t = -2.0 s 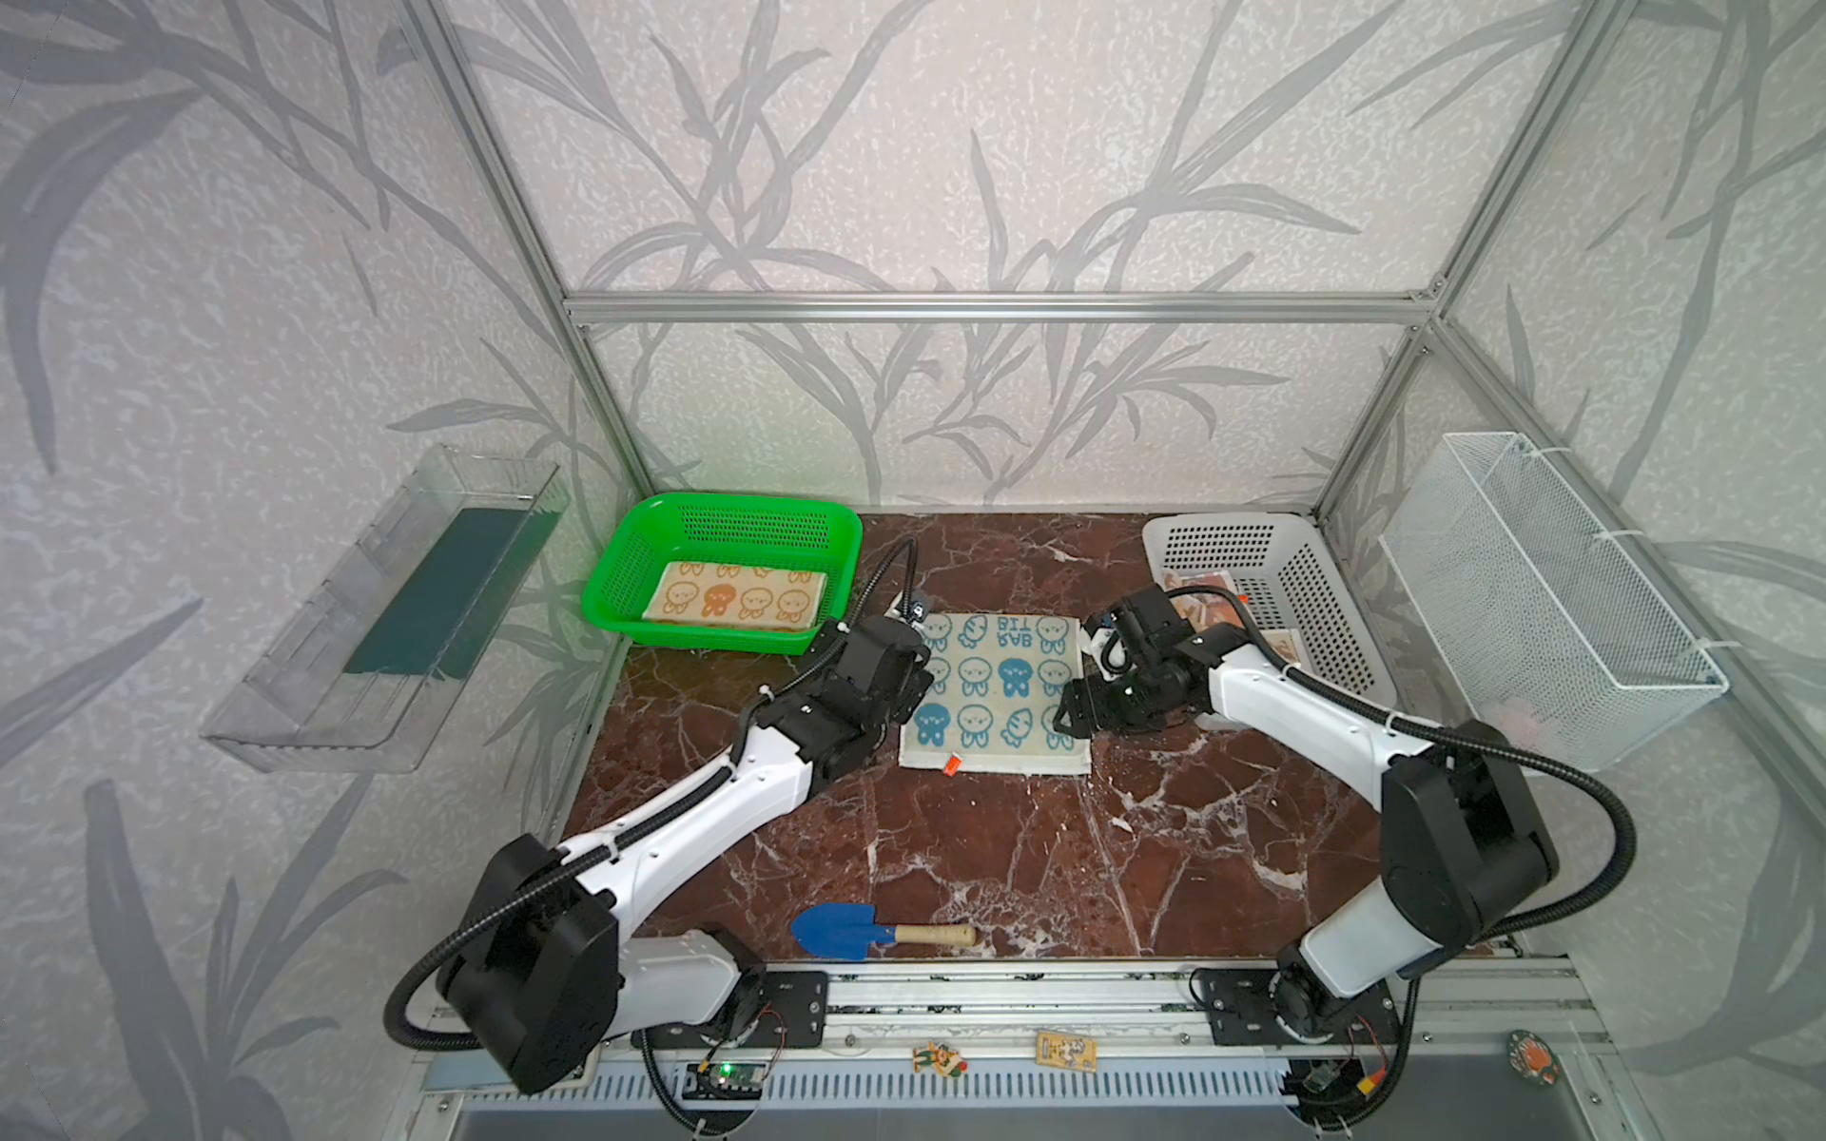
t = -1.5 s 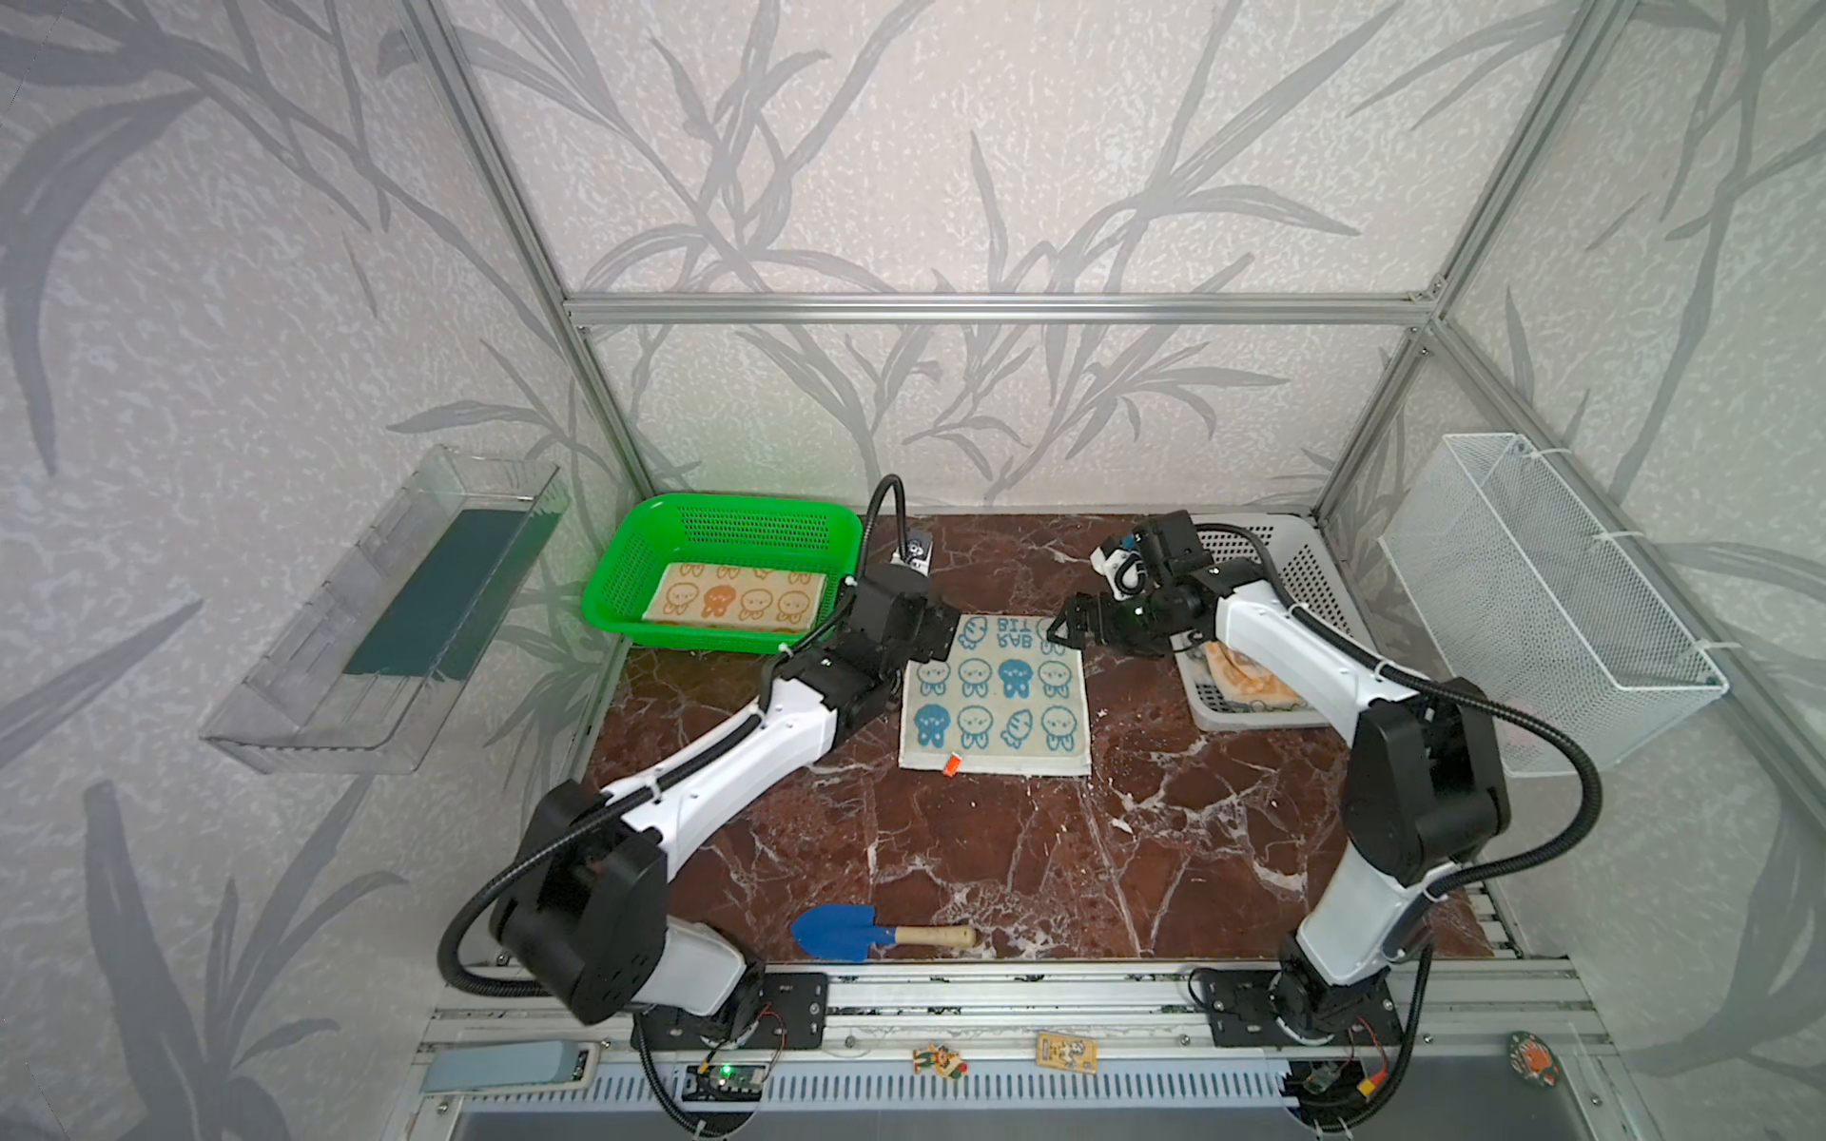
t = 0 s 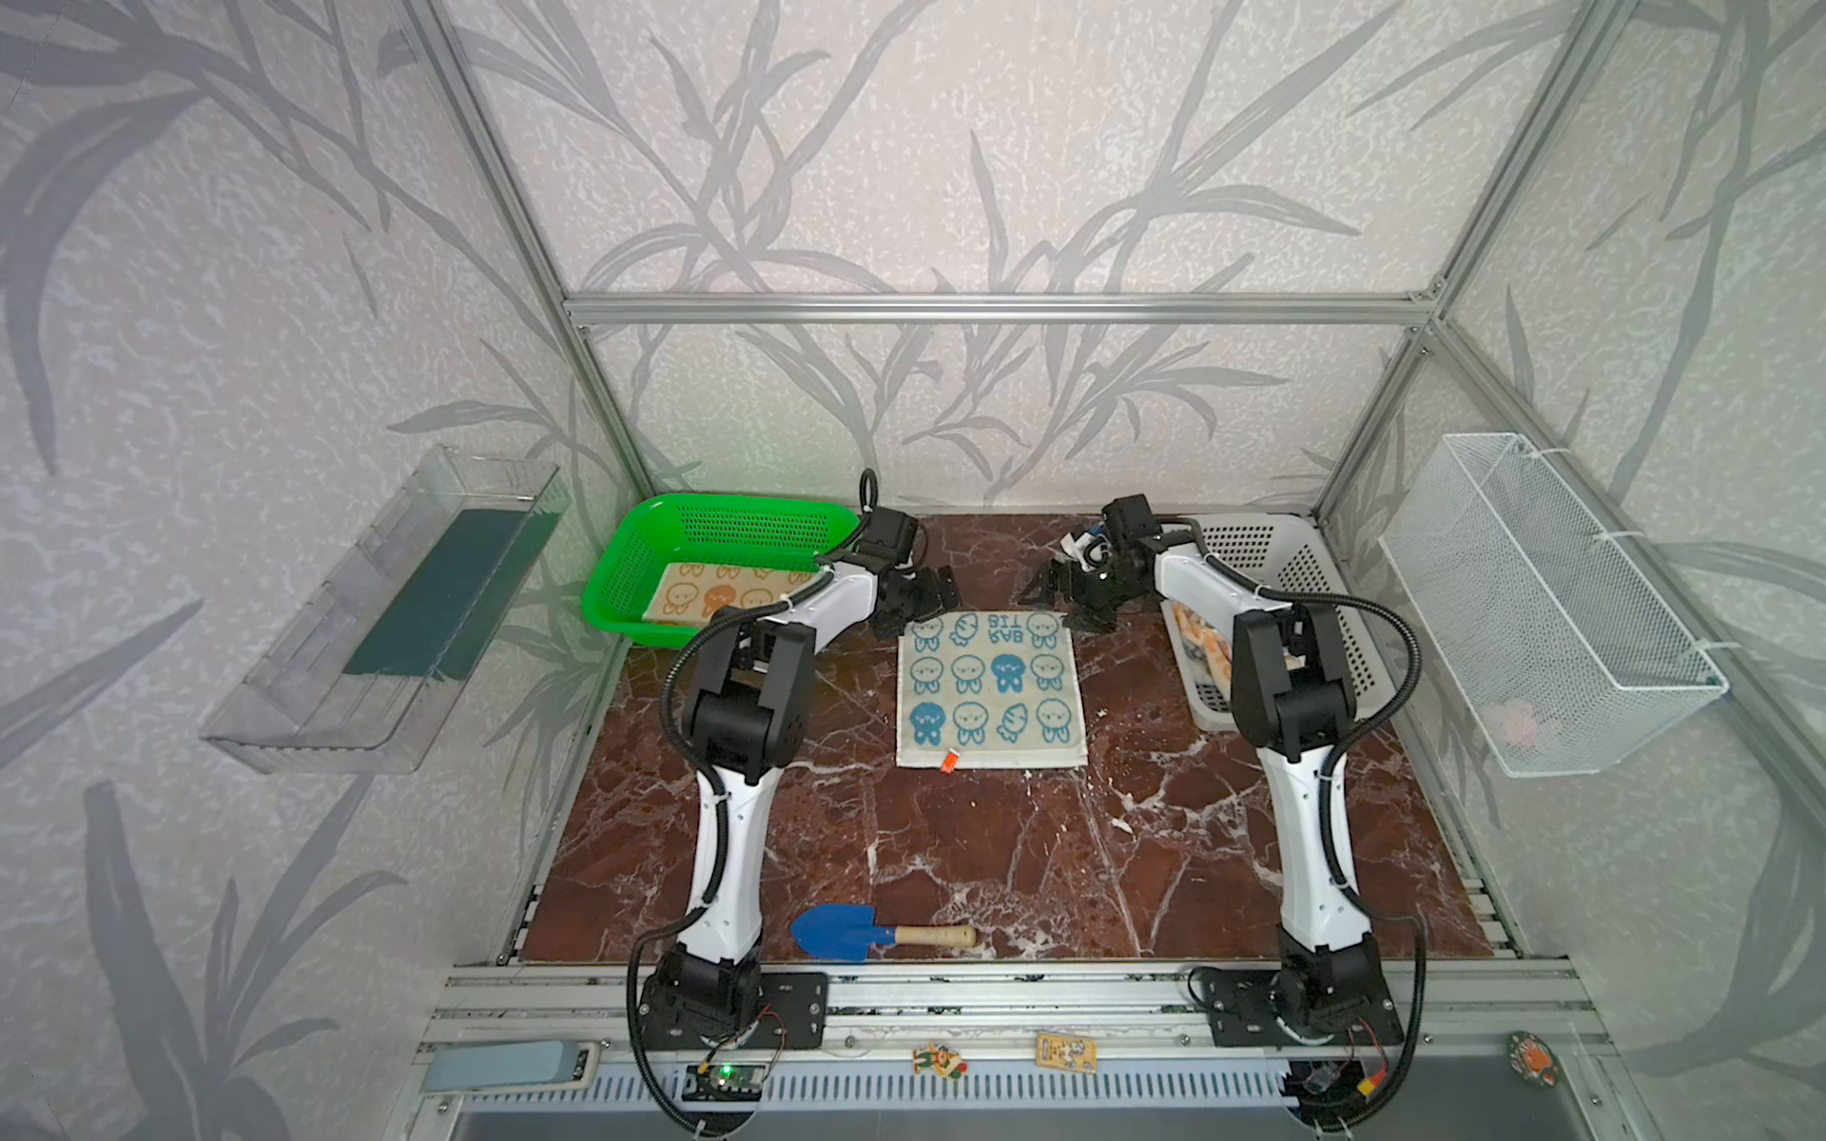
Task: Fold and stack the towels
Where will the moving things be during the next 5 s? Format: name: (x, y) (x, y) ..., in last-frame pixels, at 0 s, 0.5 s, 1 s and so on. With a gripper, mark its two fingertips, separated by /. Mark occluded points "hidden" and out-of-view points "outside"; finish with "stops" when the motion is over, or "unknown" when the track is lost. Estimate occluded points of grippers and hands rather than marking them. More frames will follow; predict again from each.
cream towel with blue figures: (990, 690) (981, 687) (981, 687) (981, 687) (981, 687) (1000, 690) (1021, 694) stops
robot's left gripper: (905, 621)/(958, 599) (905, 595)/(967, 590) (911, 605)/(975, 620) (905, 613)/(968, 630) (912, 630)/(976, 646) (928, 688)/(990, 702) (963, 688)/(1027, 703) (877, 629)/(929, 625) (900, 645)/(935, 641) (914, 638)/(935, 635) (919, 642)/(931, 641)
robot's right gripper: (1020, 600)/(1062, 621) (1028, 580)/(1075, 591) (1030, 604)/(1064, 603) (1032, 612)/(1056, 610) (1038, 610)/(1047, 609) (1047, 613)/(1049, 613) stops

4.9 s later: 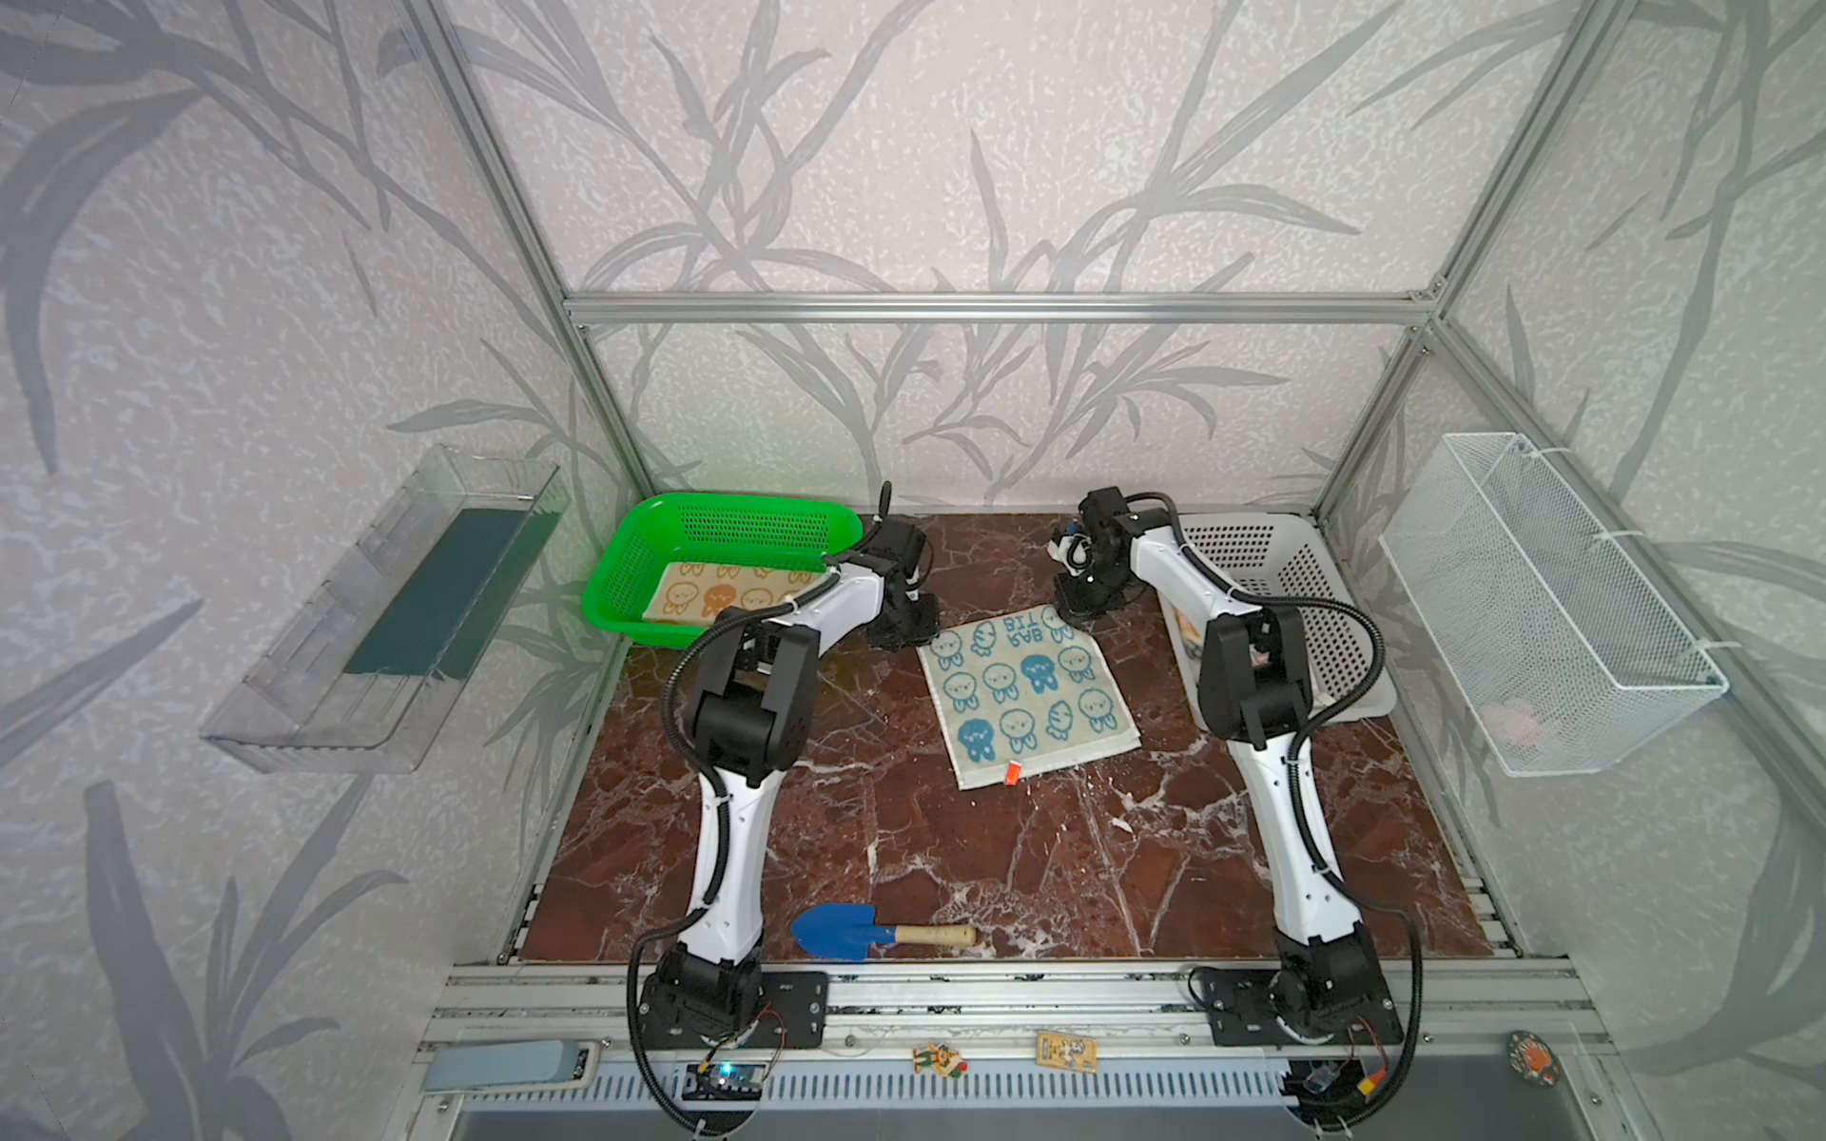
robot's left gripper: (918, 642)/(932, 640) (919, 642)/(921, 642) (921, 599)/(923, 599) (921, 597)/(922, 597) (910, 626)/(911, 626) (913, 696)/(914, 696) (921, 667)/(922, 666) (917, 643)/(919, 643) (915, 676)/(916, 676) (914, 687)/(916, 687) (914, 694)/(915, 694)
robot's right gripper: (1059, 619)/(1061, 619) (1059, 620)/(1061, 620) (1071, 605)/(1073, 605) (1078, 605)/(1080, 605) (1090, 639)/(1092, 639) (1099, 717)/(1101, 717) (1098, 686)/(1101, 686) (1100, 676)/(1102, 676) (1100, 720)/(1102, 720) (1095, 735)/(1097, 736) (1094, 737)/(1096, 737)

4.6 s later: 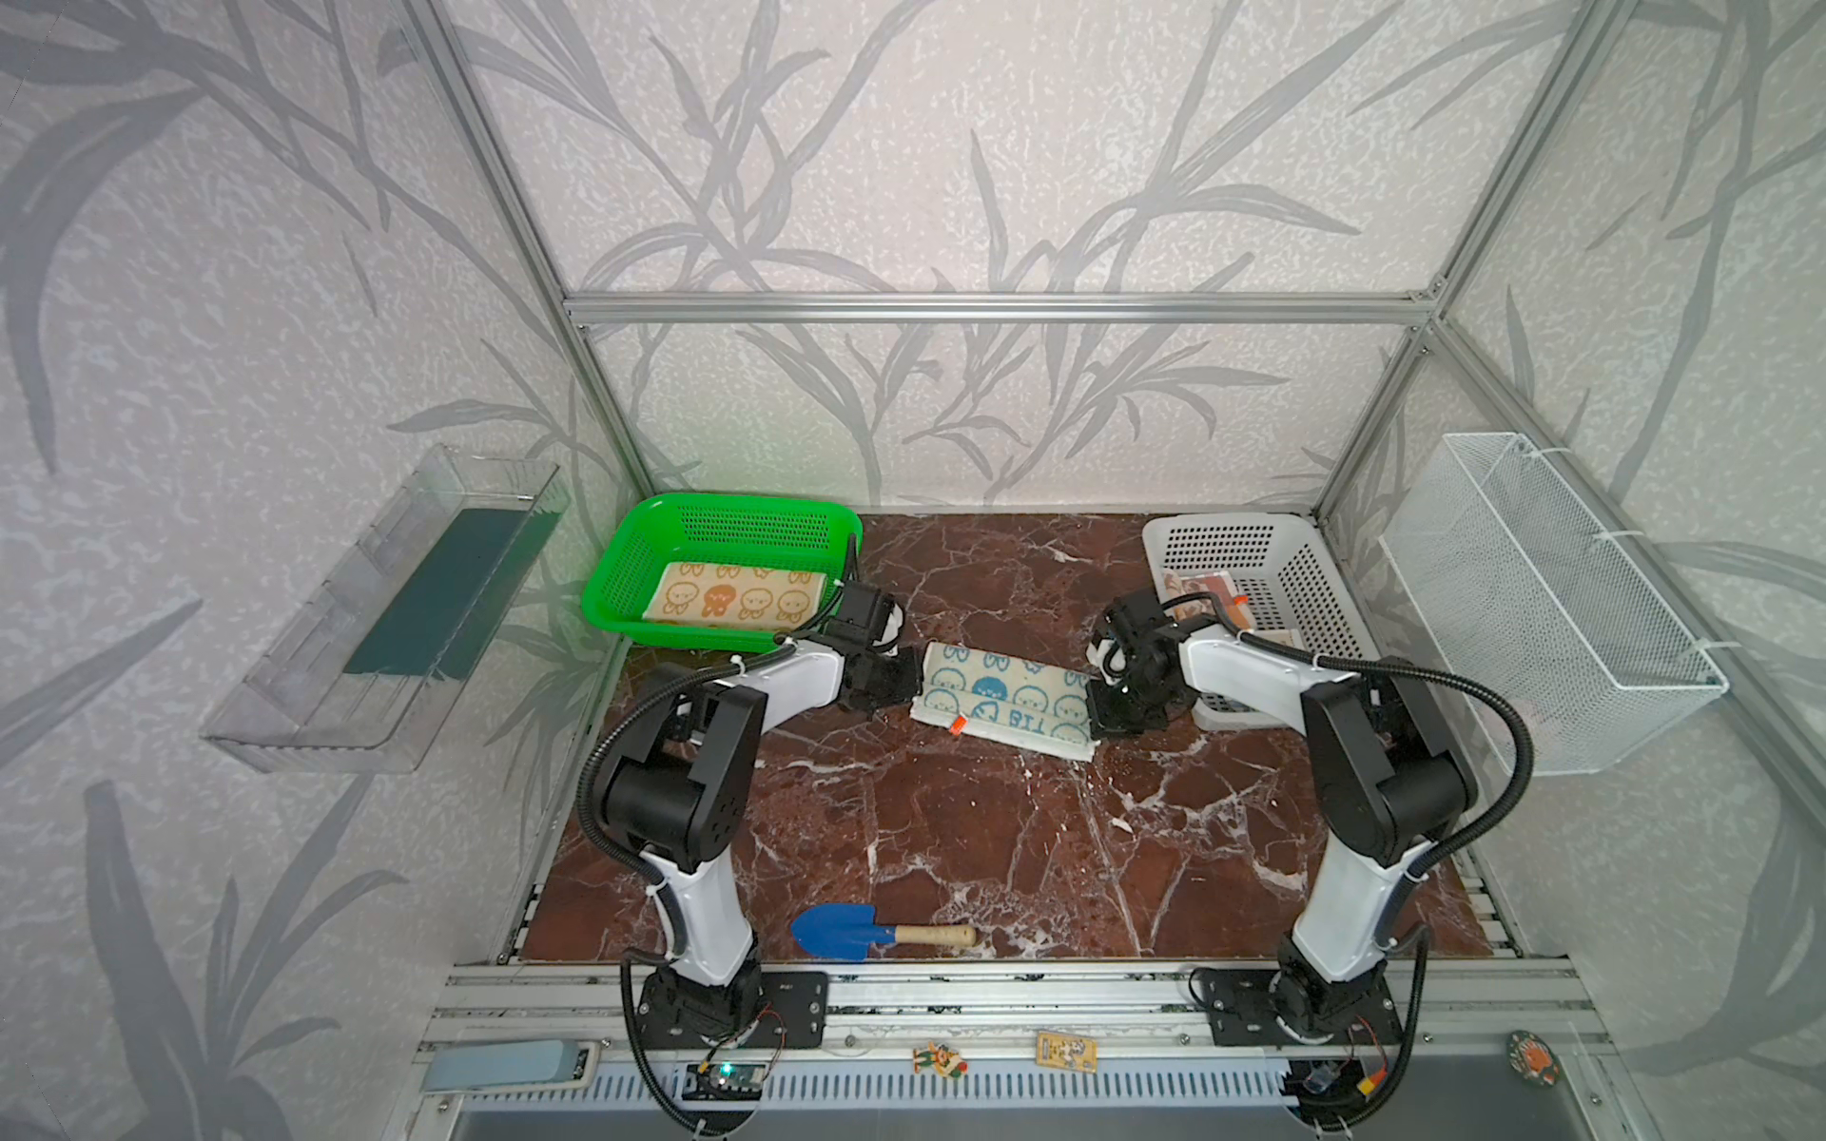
cream towel with blue figures: (1004, 702) (1004, 703) (1004, 705) (1004, 705) (1007, 705) (1018, 707) (1021, 707) (1018, 707) (1011, 709) (978, 685) (897, 608)
robot's left gripper: (915, 687)/(916, 686) (914, 694)/(916, 693) (908, 672)/(968, 663) (943, 686)/(990, 659) (940, 706)/(988, 681) (921, 698)/(982, 688) (916, 721)/(977, 713) (932, 719)/(970, 719) (945, 723)/(947, 723) (917, 671)/(920, 672) (855, 572)/(857, 573)
robot's right gripper: (1095, 735)/(1097, 735) (1093, 737)/(1096, 737) (1061, 709)/(1110, 711) (1025, 715)/(1070, 736) (1031, 721)/(1076, 741) (1056, 716)/(1110, 727) (1064, 713)/(1122, 720) (1044, 717)/(1101, 725) (1035, 716)/(1092, 725) (1029, 693)/(1086, 700) (988, 606)/(1041, 609)

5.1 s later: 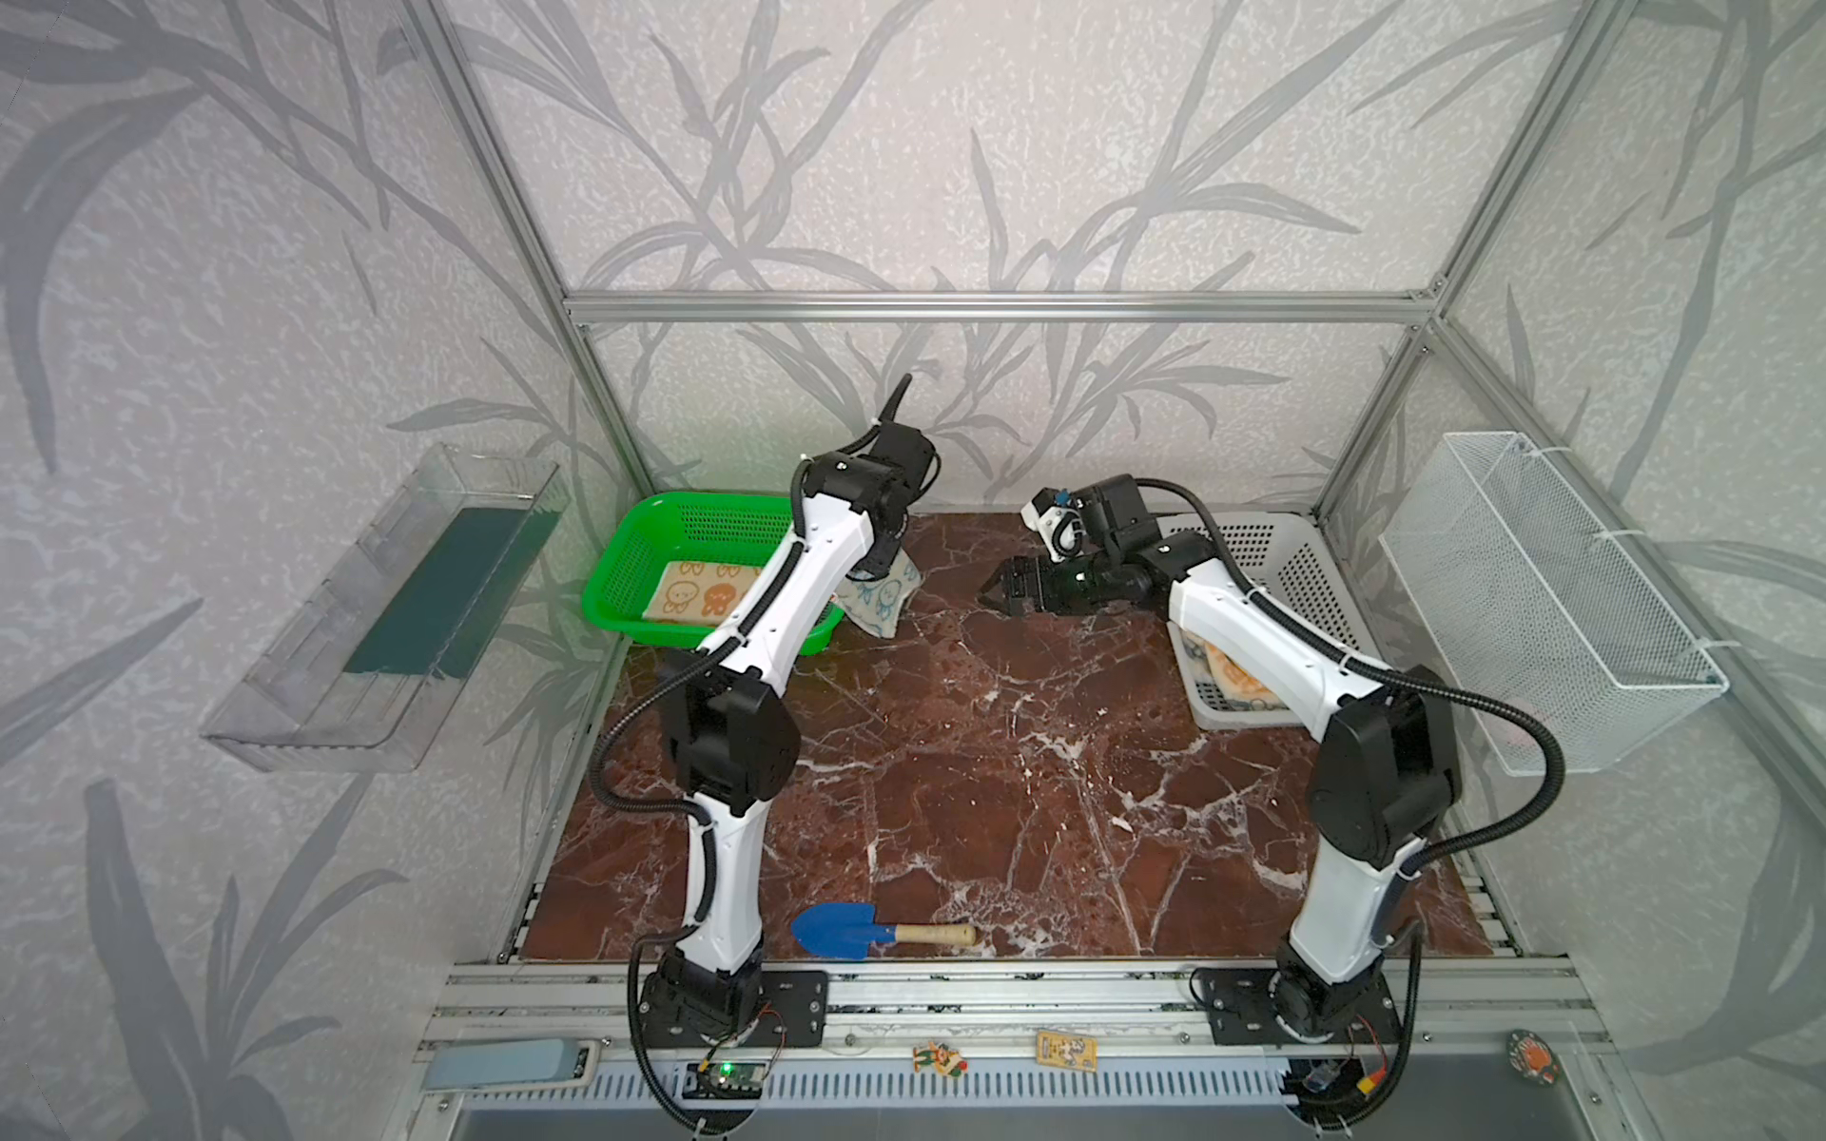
cream towel with blue figures: (879, 590) (855, 590) (814, 588) (775, 590) (765, 590) (759, 589) (752, 590) stops
robot's left gripper: (839, 551)/(841, 552) (792, 547)/(794, 548) (731, 568)/(733, 569) (710, 558)/(712, 560) (702, 567)/(704, 568) (691, 564)/(694, 566) (687, 572)/(696, 576) (652, 538)/(710, 568) (780, 467)/(841, 503) (1020, 511)/(1068, 565) (1080, 564)/(1118, 624)
robot's right gripper: (978, 598)/(1030, 600) (932, 593)/(983, 588) (900, 587)/(950, 579) (890, 604)/(938, 596) (897, 629)/(946, 623) (897, 626)/(945, 620) (898, 629)/(946, 623) (907, 623)/(956, 616) (1068, 556)/(1130, 555) (1209, 612)/(1279, 639) (1195, 653)/(1248, 673)

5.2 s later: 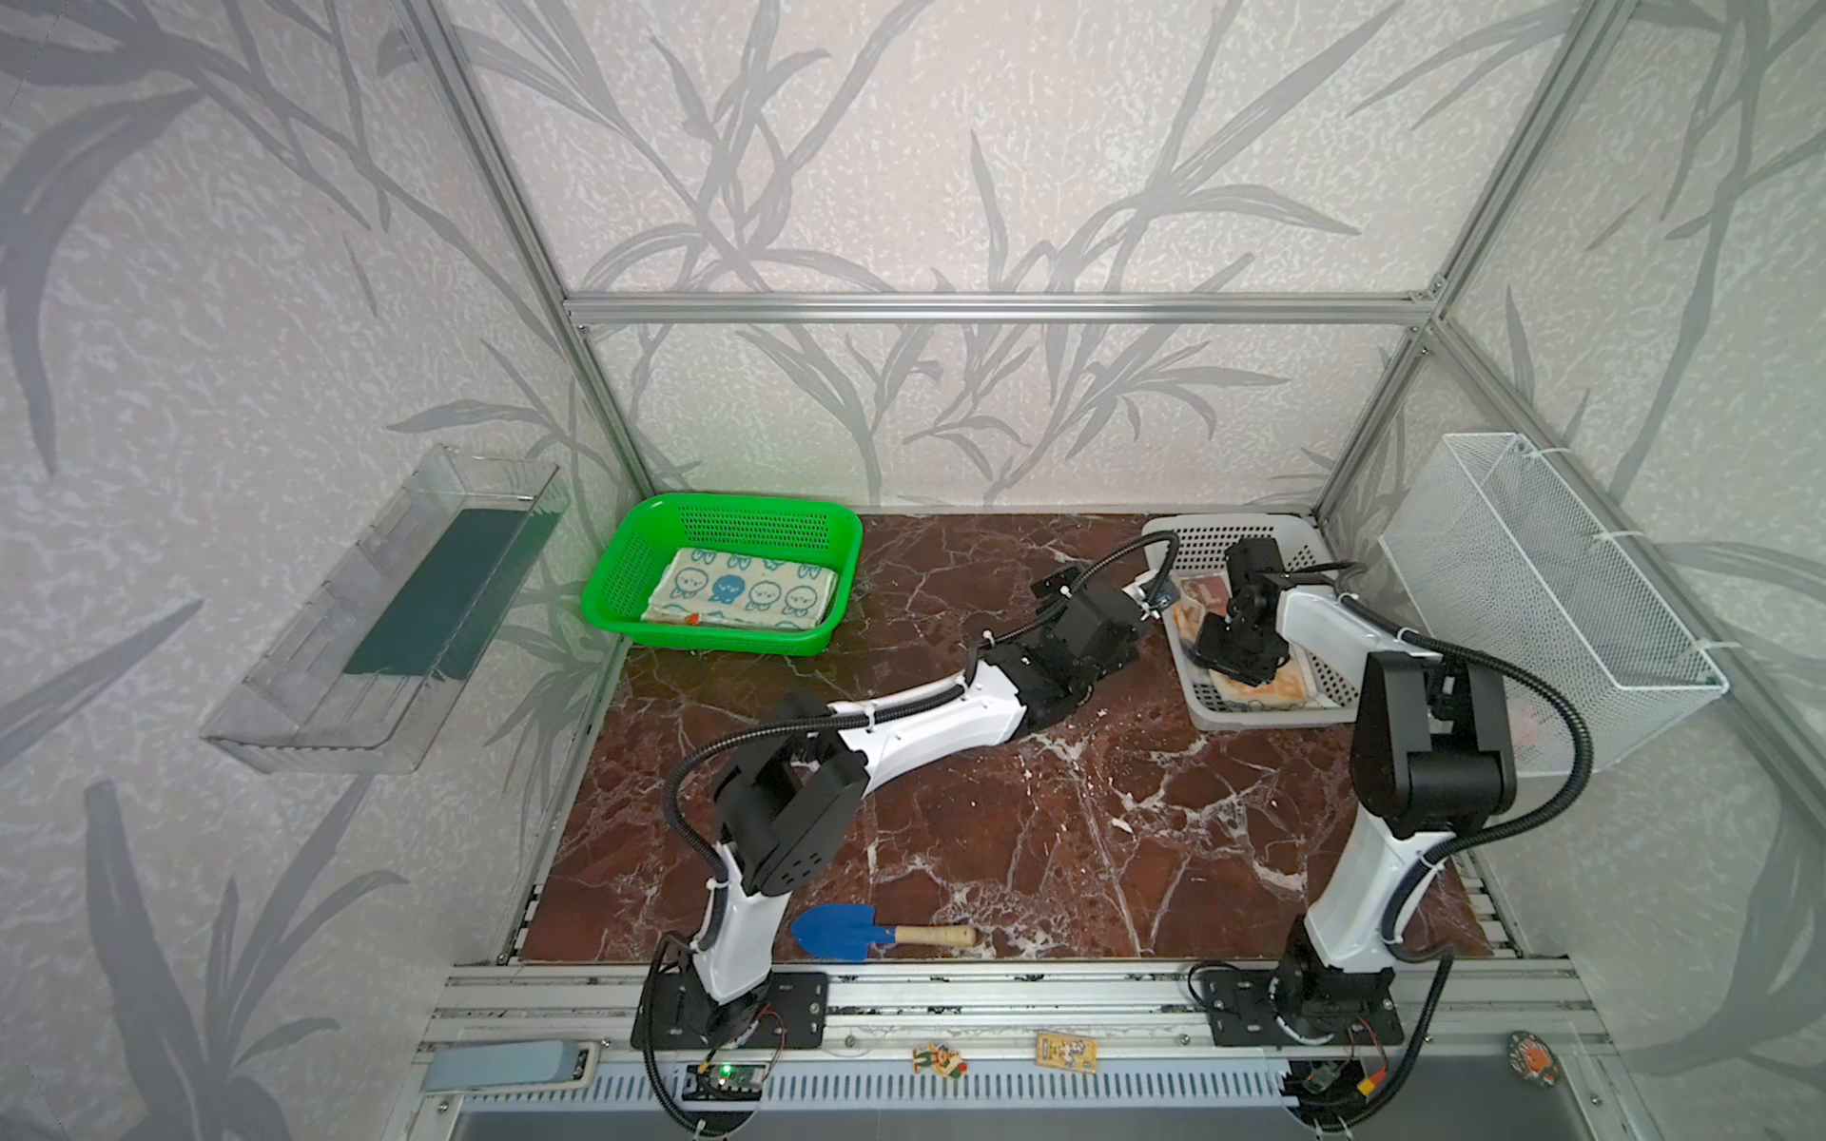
orange and blue striped towel: (1238, 639) (1230, 642) (1133, 625) (996, 719) (980, 712) (965, 706) (987, 678) (1007, 666) (1005, 662) (993, 648) (990, 645)
robot's left gripper: (1078, 566)/(1116, 626) (1050, 588)/(1097, 642) (953, 609)/(1029, 642) (870, 656)/(951, 674) (861, 730)/(934, 737) (886, 761)/(954, 760) (925, 683)/(988, 680) (921, 664)/(986, 661) (898, 691)/(965, 684) (875, 719)/(943, 711) (905, 744)/(971, 737)
robot's right gripper: (1204, 663)/(1232, 674) (1227, 626)/(1229, 627) (1104, 559)/(1107, 558) (1034, 646)/(1074, 643) (1038, 725)/(1080, 720) (1030, 751)/(1068, 747) (1014, 779)/(1050, 774) (1038, 747)/(1091, 739) (1011, 773)/(1065, 766) (989, 740)/(1049, 731) (1070, 744)/(1129, 735)

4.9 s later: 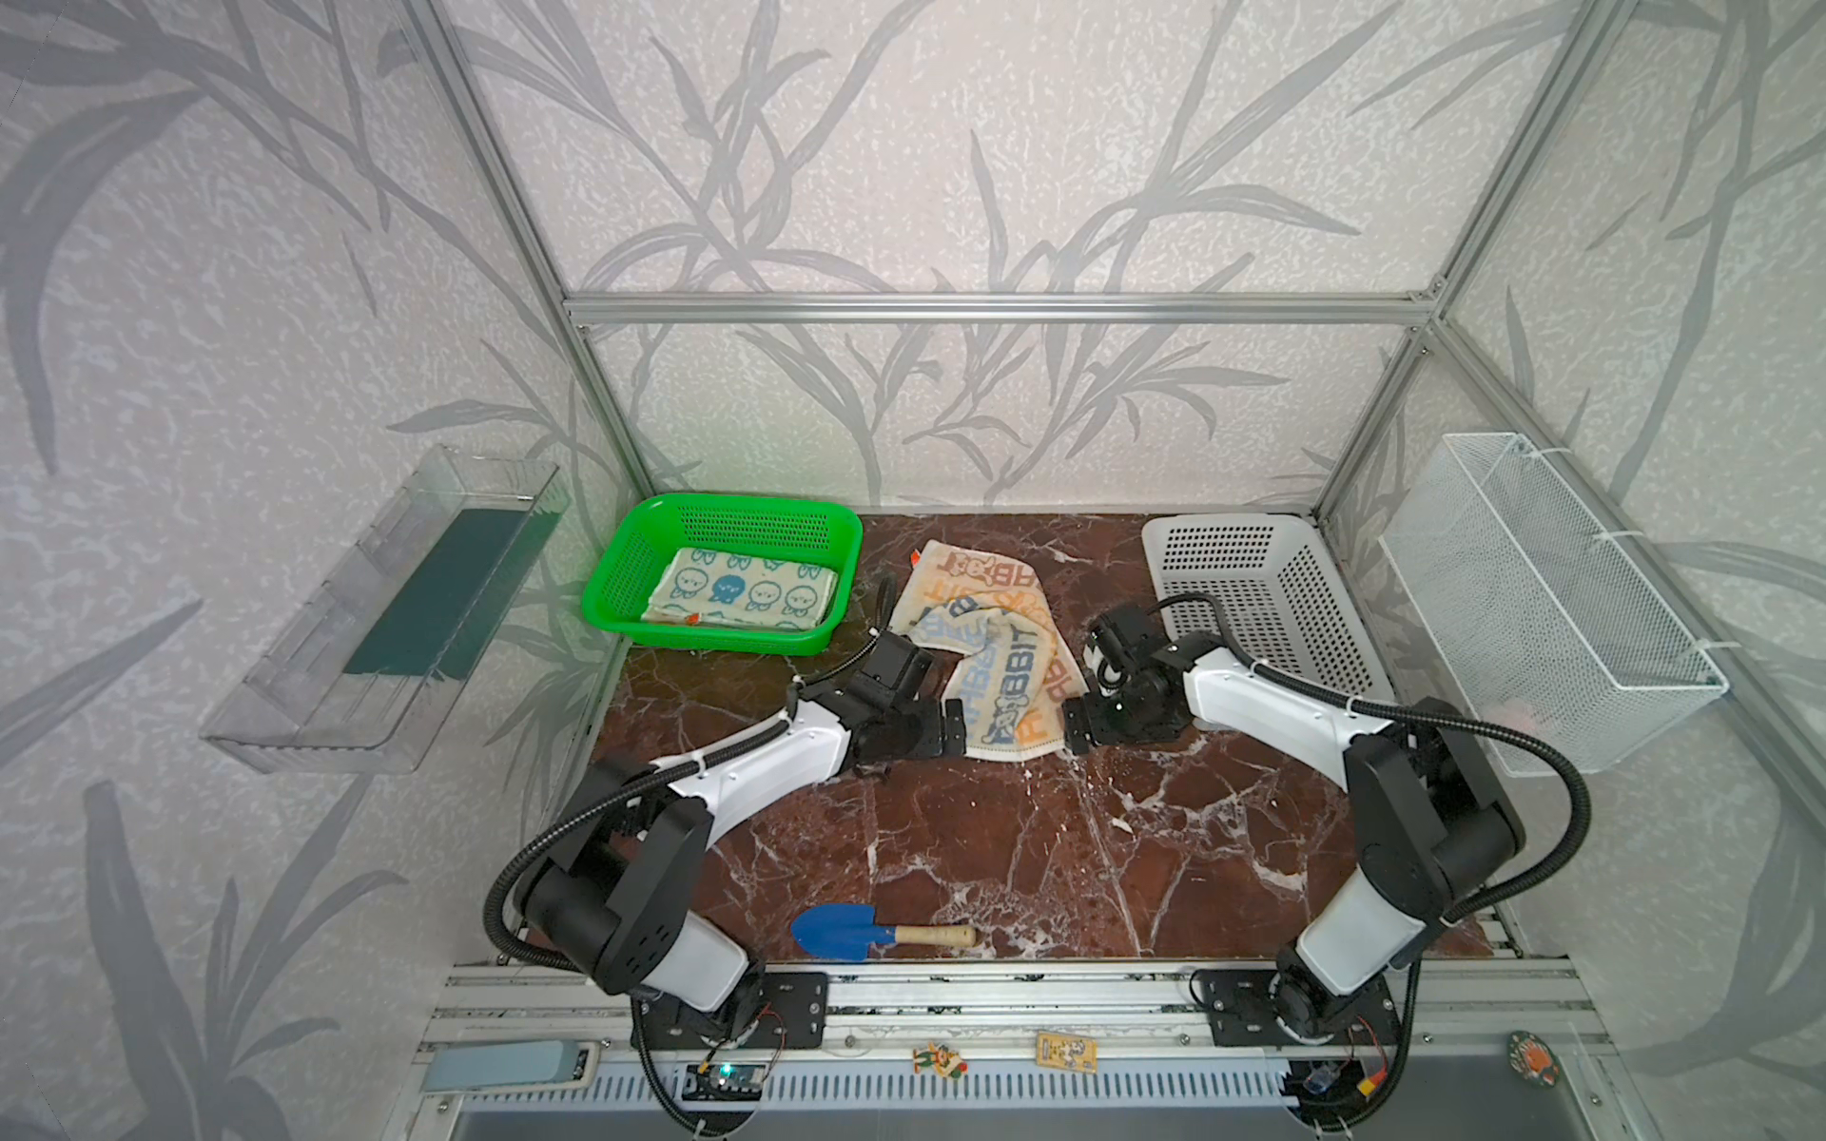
orange and blue striped towel: (990, 645) (990, 645) (989, 645) (987, 645) (985, 645) (986, 639) (986, 609) (965, 580) (995, 588) (1003, 663) (994, 681)
robot's left gripper: (900, 741)/(966, 734) (908, 747)/(973, 741) (911, 743)/(976, 738) (917, 743)/(965, 745) (934, 737)/(951, 738) (947, 737)/(948, 737) (940, 596)/(941, 595) (893, 475)/(895, 475) (833, 445)/(835, 444) (908, 484)/(909, 484) (916, 551)/(917, 550)
robot's right gripper: (1066, 742)/(1128, 734) (1070, 737)/(1112, 730) (1081, 731)/(1092, 729) (1081, 730)/(1084, 730) (1081, 731)/(1084, 730) (1082, 732)/(1085, 732) (1072, 625)/(1076, 625) (1085, 499)/(1088, 499) (1165, 481)/(1168, 479) (1091, 486)/(1095, 486) (1056, 565)/(1059, 565)

